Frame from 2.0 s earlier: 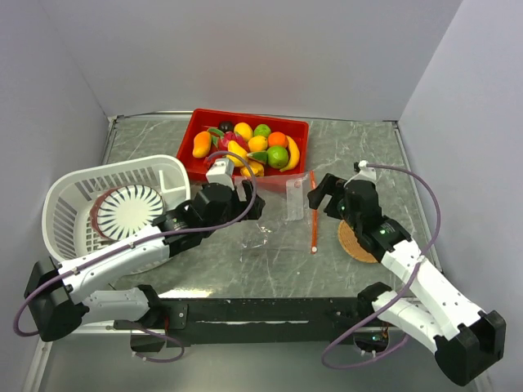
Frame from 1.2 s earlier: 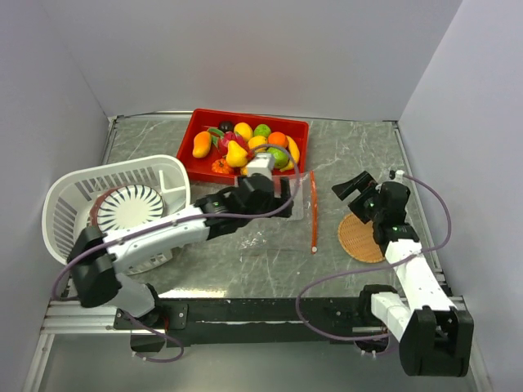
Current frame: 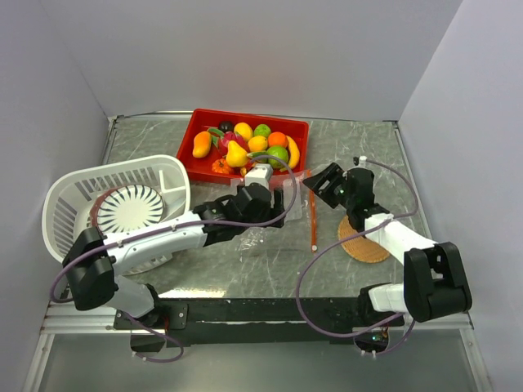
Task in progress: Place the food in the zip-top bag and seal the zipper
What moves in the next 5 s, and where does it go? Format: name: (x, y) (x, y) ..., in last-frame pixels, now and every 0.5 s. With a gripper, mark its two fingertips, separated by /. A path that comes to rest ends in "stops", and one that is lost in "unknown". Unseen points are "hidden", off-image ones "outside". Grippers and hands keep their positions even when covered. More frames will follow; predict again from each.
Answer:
clear zip-top bag with orange zipper: (275, 214) (275, 216) (265, 219) (260, 222) (255, 223) (246, 223) (236, 223) (235, 221) (234, 220) (237, 218) (239, 214)
large round green fruit: (278, 157) (278, 157) (278, 157) (278, 157) (278, 157) (278, 157) (278, 157) (278, 156) (280, 153) (285, 146) (271, 170)
robot's left gripper: (262, 211)/(284, 214) (263, 213)/(285, 216) (271, 215)/(290, 220) (277, 210)/(298, 217) (274, 211)/(287, 215) (269, 207)/(269, 207) (235, 201)/(235, 201) (235, 200)/(235, 200) (237, 200)/(237, 200) (239, 198)/(239, 198) (245, 189)/(245, 189)
robot's right gripper: (305, 180)/(317, 191) (302, 187)/(313, 194) (301, 195)/(301, 195) (291, 196)/(291, 196) (288, 197)/(288, 197) (282, 179)/(299, 186) (271, 146)/(290, 152) (270, 147)/(290, 151) (274, 152)/(287, 155) (282, 139)/(299, 142) (267, 169)/(284, 170)

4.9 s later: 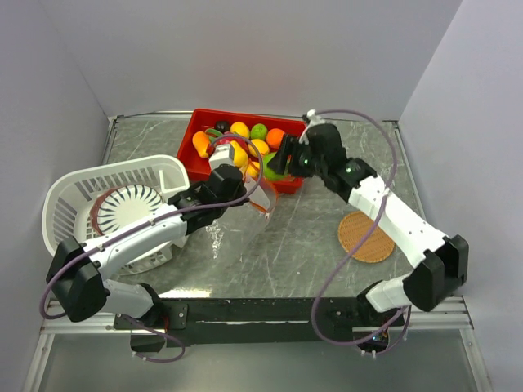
clear zip-top bag with orange zipper: (239, 214) (238, 210) (238, 207) (236, 205) (235, 204) (235, 204) (238, 203) (240, 201) (243, 200) (242, 200) (231, 191)
large round green fruit: (275, 166) (245, 202) (218, 234) (218, 235) (218, 235) (219, 234) (223, 233) (227, 231) (232, 225) (233, 229) (226, 225)
watermelon slice: (275, 169) (276, 169) (276, 170) (276, 170) (276, 169) (278, 156) (287, 138) (268, 164) (258, 183) (231, 208) (222, 203)
robot's left gripper: (245, 190)/(245, 190) (247, 184)/(247, 184) (238, 182)/(238, 182) (232, 179)/(232, 179) (233, 179)/(233, 179) (233, 179)/(233, 179) (235, 178)/(235, 178) (238, 176)/(238, 176) (240, 174)/(240, 174) (235, 174)/(235, 174) (215, 170)/(215, 170)
robot's right gripper: (270, 164)/(288, 166) (254, 186)/(277, 187) (274, 149)/(291, 151) (274, 168)/(290, 166) (265, 171)/(279, 167) (271, 164)/(276, 163) (285, 131)/(291, 131) (253, 167)/(259, 167) (252, 169)/(259, 169) (248, 157)/(269, 157) (257, 126)/(277, 130)

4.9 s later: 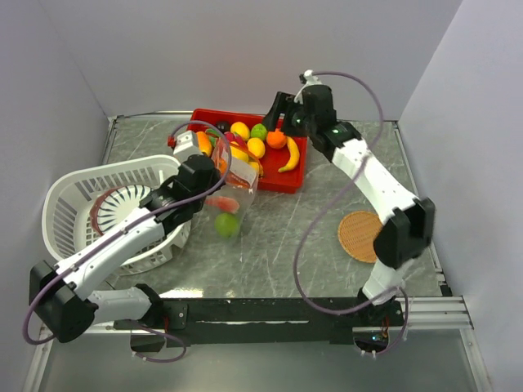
clear zip-top bag with orange zipper: (232, 190) (224, 195) (220, 197) (220, 198) (220, 198) (220, 198) (223, 195) (228, 192) (230, 193) (230, 194) (226, 195)
large round green fruit: (226, 225) (219, 227) (216, 228) (215, 229) (215, 230) (216, 230) (215, 229) (220, 228) (221, 226) (222, 228) (214, 229)
yellow pear: (237, 154) (237, 156) (236, 159) (233, 162) (233, 163) (238, 159) (259, 143) (263, 145) (243, 177) (224, 193) (217, 195)
robot's left gripper: (218, 171)/(218, 171) (202, 174)/(202, 174) (200, 177)/(200, 177) (201, 177)/(201, 177) (201, 178)/(201, 178) (202, 179)/(202, 179) (207, 178)/(207, 178) (215, 176)/(215, 176) (218, 176)/(218, 176) (215, 174)/(215, 174) (210, 174)/(210, 174)
robot's right gripper: (262, 122)/(282, 126) (238, 144)/(258, 147) (221, 151)/(242, 152) (226, 159)/(246, 159) (231, 158)/(237, 158) (238, 154)/(244, 155) (264, 131)/(271, 132) (273, 129)/(280, 130) (237, 152)/(259, 150) (257, 137)/(283, 137) (257, 157)/(280, 159)

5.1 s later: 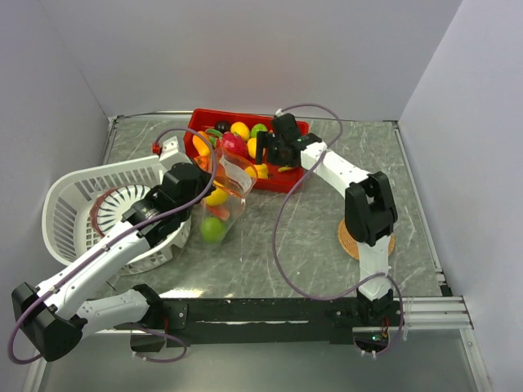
clear zip-top bag with orange zipper: (225, 195) (226, 194) (226, 194) (228, 196) (231, 197) (241, 192) (236, 193) (234, 192) stops
large round green fruit: (212, 229) (217, 230) (217, 230) (217, 231) (217, 230) (233, 223) (217, 222) (221, 224) (215, 227) stops
watermelon slice: (217, 210) (220, 210) (220, 210) (220, 212) (221, 212) (231, 203) (223, 204) (225, 205) (220, 208) stops
yellow pear: (216, 195) (218, 195) (218, 195) (219, 197) (221, 197) (233, 190) (221, 189) (220, 191) stops
yellow bell pepper: (257, 171) (257, 171) (257, 171) (276, 152) (285, 135) (258, 150) (236, 194) (236, 197) stops
robot's left gripper: (210, 174)/(210, 174) (210, 174)/(210, 174) (210, 174)/(210, 174) (214, 176)/(214, 176) (225, 172)/(225, 172) (229, 166)/(229, 166) (228, 164)/(228, 164) (221, 167)/(221, 167) stops
robot's right gripper: (256, 163)/(279, 164) (249, 171)/(269, 172) (259, 164)/(260, 164) (278, 142)/(281, 143) (290, 127)/(293, 127) (262, 139)/(266, 139) (247, 145)/(272, 143) (277, 123)/(297, 126) (272, 128)/(290, 131) (267, 134)/(285, 137) (268, 137)/(282, 140)

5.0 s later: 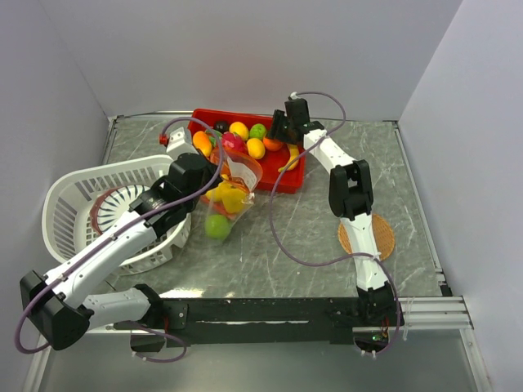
clear zip-top bag with orange zipper: (230, 194) (230, 194) (237, 192) (241, 193) (234, 192) (227, 190) (224, 189) (224, 189) (224, 190) (230, 194) (240, 192)
large round green fruit: (217, 227) (217, 227) (226, 226) (232, 225) (221, 223) (211, 220) (207, 220) (207, 221) (207, 222) (208, 222) (223, 221)
watermelon slice: (221, 207) (221, 207) (227, 207) (231, 206) (224, 204) (217, 203) (214, 203) (214, 203) (215, 204) (218, 207) (229, 205)
yellow pear: (217, 192) (217, 192) (222, 192) (227, 191) (220, 189) (213, 187) (211, 186) (211, 186) (212, 189) (217, 190) (228, 188)
yellow bell pepper: (234, 199) (234, 199) (241, 198) (247, 196) (238, 195) (228, 194) (226, 193) (226, 193) (226, 195) (231, 198) (243, 197)
orange: (273, 141) (279, 134) (293, 129) (263, 151) (251, 163) (239, 175) (237, 174) (237, 174) (237, 176) (246, 185) (257, 182)
yellow lemon: (256, 149) (256, 149) (256, 149) (256, 149) (256, 149) (256, 149) (256, 149) (257, 149) (265, 140) (280, 133) (255, 161)
robot's left gripper: (218, 167)/(218, 167) (219, 167)/(219, 167) (225, 166)/(225, 166) (232, 165)/(232, 165) (228, 164)/(228, 164) (210, 160)/(210, 160) (208, 159)/(208, 159) (208, 159)/(208, 159) (209, 161)/(209, 161) (222, 164)/(222, 164) (231, 162)/(231, 162)
robot's right gripper: (268, 137)/(282, 140) (275, 128)/(291, 133) (289, 123)/(307, 127) (258, 149)/(276, 148) (254, 148)/(280, 148) (257, 132)/(278, 135) (250, 142)/(269, 146) (250, 151)/(264, 154) (257, 140)/(272, 144) (271, 139)/(288, 140) (247, 172)/(266, 170)

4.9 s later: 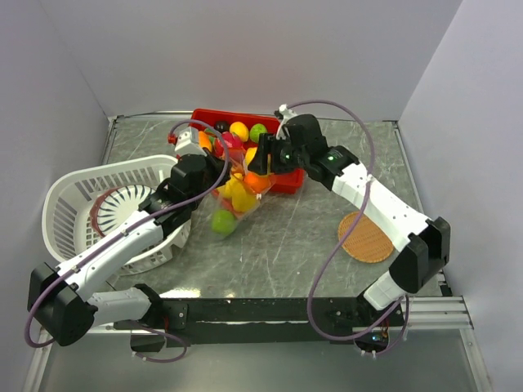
large round green fruit: (223, 221) (221, 221) (217, 221) (217, 221) (217, 221) (228, 222) (246, 223) (238, 224) (230, 225) (256, 226) (264, 225)
watermelon slice: (229, 205) (229, 206) (227, 206) (226, 206) (226, 206) (232, 205) (241, 204) (235, 205) (229, 208) (248, 212) (253, 213)
yellow pear: (228, 188) (227, 188) (226, 187) (226, 188) (226, 188) (229, 188) (233, 188) (227, 189) (220, 190) (233, 204) (238, 207)
yellow bell pepper: (244, 197) (243, 198) (241, 198) (241, 199) (241, 199) (246, 197) (253, 193) (247, 190) (239, 190) (250, 191) (252, 190)
orange: (257, 182) (258, 183) (257, 184) (257, 185) (257, 185) (257, 182) (256, 186) (244, 206) (228, 214) (247, 216) (253, 216)
yellow lemon: (257, 160) (250, 166) (247, 168) (248, 168) (248, 168) (245, 165) (239, 165) (233, 174) (226, 181) (234, 184) (235, 186)
robot's left gripper: (230, 163)/(230, 163) (232, 163)/(232, 163) (232, 163)/(232, 163) (232, 163)/(232, 163) (232, 163)/(232, 163) (232, 162)/(232, 162) (225, 164)/(225, 164) (224, 164)/(224, 164) (213, 169)/(227, 164) (208, 144)/(219, 142) (209, 161)/(218, 160)
robot's right gripper: (250, 167)/(267, 166) (244, 171)/(268, 168) (252, 165)/(275, 163) (272, 165)/(291, 166) (269, 176)/(278, 177) (272, 175)/(272, 175) (272, 162)/(272, 162) (272, 157)/(272, 157) (259, 165)/(259, 165) (258, 158)/(258, 158) (257, 158)/(257, 158)

